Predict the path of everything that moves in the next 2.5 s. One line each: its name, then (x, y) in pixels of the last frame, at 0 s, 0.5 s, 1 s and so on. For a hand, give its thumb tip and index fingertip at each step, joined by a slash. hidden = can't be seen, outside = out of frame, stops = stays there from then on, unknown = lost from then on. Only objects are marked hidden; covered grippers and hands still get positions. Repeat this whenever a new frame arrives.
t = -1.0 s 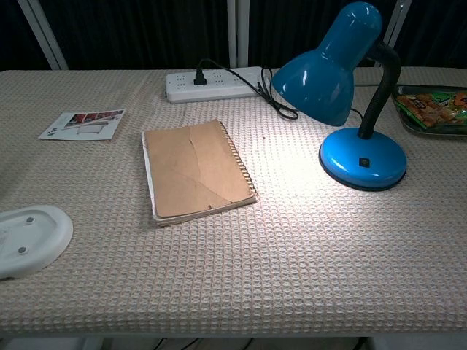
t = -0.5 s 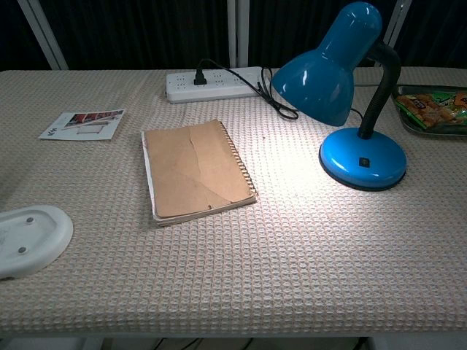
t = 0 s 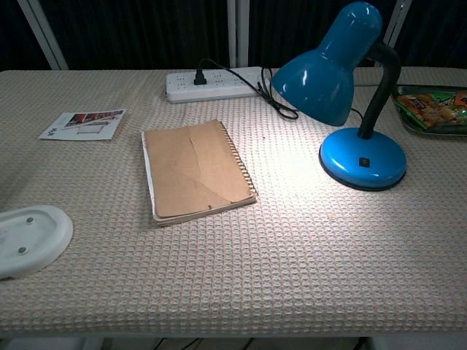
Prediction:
right robot hand: outside (440, 163)/(390, 117) (419, 183)/(375, 144) (411, 191)/(368, 155) (408, 195)/(365, 157) (409, 194)/(366, 157)

